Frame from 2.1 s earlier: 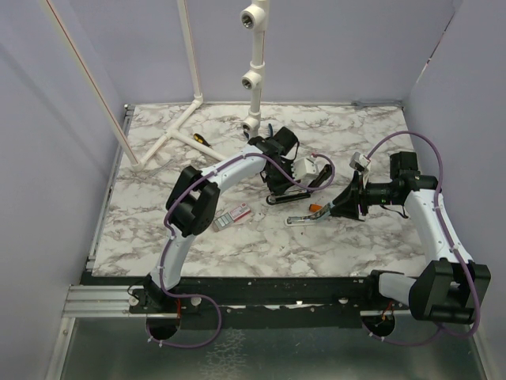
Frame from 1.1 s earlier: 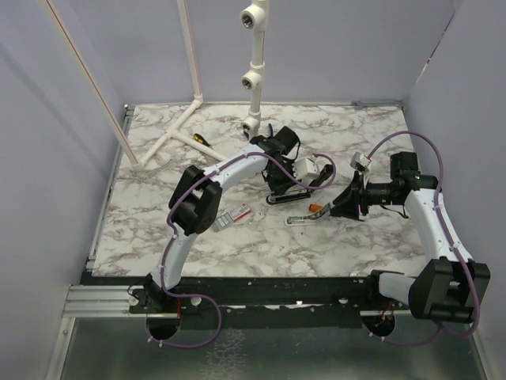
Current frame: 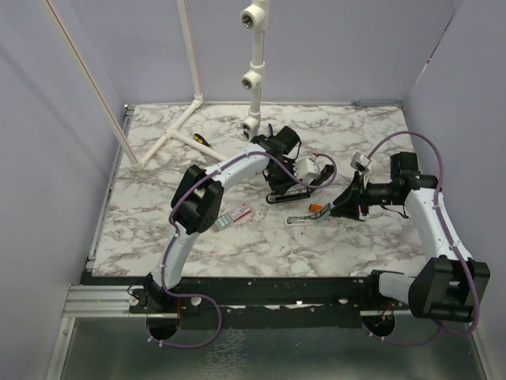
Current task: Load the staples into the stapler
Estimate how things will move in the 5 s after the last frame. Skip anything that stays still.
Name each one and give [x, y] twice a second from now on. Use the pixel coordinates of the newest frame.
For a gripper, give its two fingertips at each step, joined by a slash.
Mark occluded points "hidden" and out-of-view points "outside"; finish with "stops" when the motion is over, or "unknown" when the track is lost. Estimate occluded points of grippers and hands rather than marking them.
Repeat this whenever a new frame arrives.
robot's left gripper: [283, 192]/[283, 194] [283, 192]/[283, 195] [283, 191]/[283, 195] [278, 190]/[279, 201] [272, 187]/[274, 200] [283, 178]/[287, 190] stops
robot's right gripper: [331, 210]/[333, 203] [331, 210]/[333, 203] [331, 210]/[333, 203] [331, 209]/[333, 201] [333, 194]/[340, 178] [334, 188]/[338, 169] [328, 184]/[329, 167] [322, 182]/[322, 171] [320, 181]/[320, 173] [317, 180]/[316, 173] [311, 180]/[310, 173]

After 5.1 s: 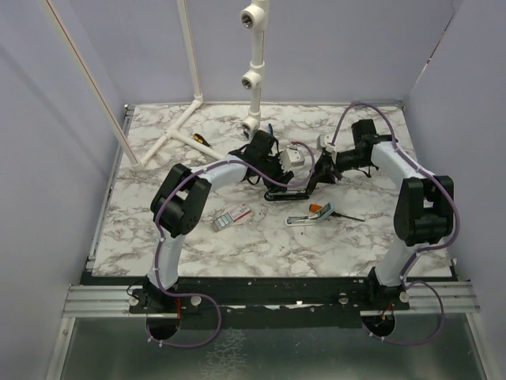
white pipe frame: [196, 92] [196, 92] [195, 92] [194, 92] [191, 92] [189, 92] [186, 92] [184, 92] [182, 92] [180, 93] [178, 93]
robot's right gripper: [309, 180]/[309, 173] [304, 182]/[303, 175] [299, 182]/[299, 175] [296, 182]/[295, 175] [292, 182]/[292, 175] [290, 182]/[290, 176] [288, 182]/[288, 175] [287, 181]/[288, 175] stops

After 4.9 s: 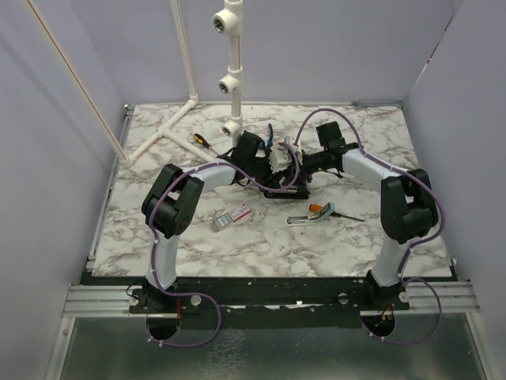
black stapler: [288, 188] [292, 188] [302, 189] stops
robot's left gripper: [276, 177]/[279, 187] [274, 176]/[277, 187] [272, 181]/[275, 193] [274, 183]/[276, 195] [277, 180]/[279, 192] [278, 180]/[281, 191] [285, 177]/[288, 190] [288, 183]/[291, 194] [289, 181]/[294, 191] [284, 182]/[290, 192] [288, 182]/[294, 191]
robot's right gripper: [284, 183]/[284, 176] [285, 184]/[285, 178] [291, 185]/[292, 179] [297, 193]/[300, 180] [306, 196]/[310, 183] [307, 194]/[308, 189] stops

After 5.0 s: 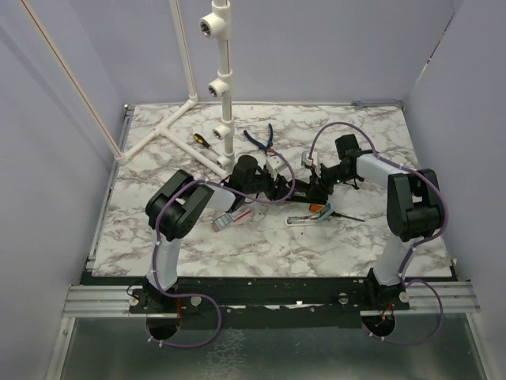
robot's left gripper: [287, 182]/[294, 192] [286, 183]/[291, 189] [286, 182]/[292, 188] [278, 188]/[284, 195] [279, 184]/[286, 191] [276, 184]/[283, 191] [276, 183]/[283, 189] [276, 181]/[284, 186] [287, 174]/[295, 178] [291, 178]/[301, 176] [291, 179]/[300, 177]

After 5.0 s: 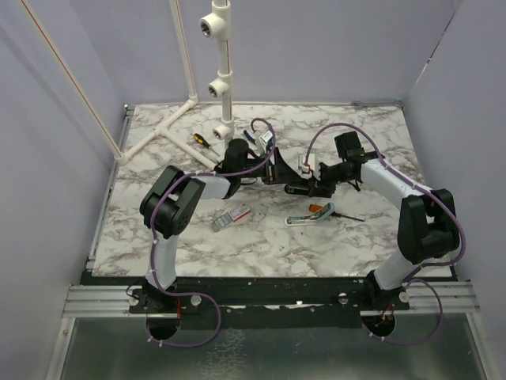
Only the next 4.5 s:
robot's left gripper: [291, 179]/[300, 177] [290, 176]/[299, 174] [291, 182]/[299, 178] [292, 191]/[300, 184] [297, 192]/[303, 185] [299, 193]/[303, 189] [297, 197]/[304, 191] [290, 195]/[300, 199] [277, 196]/[289, 210] [265, 192]/[276, 213]
robot's right gripper: [309, 192]/[309, 186] [309, 195]/[309, 189] [307, 190]/[307, 184] [307, 192]/[307, 185] [306, 192]/[307, 186] [307, 194]/[307, 188] [311, 190]/[311, 183] [316, 189]/[316, 183] [314, 194]/[313, 186] [313, 194]/[315, 172]

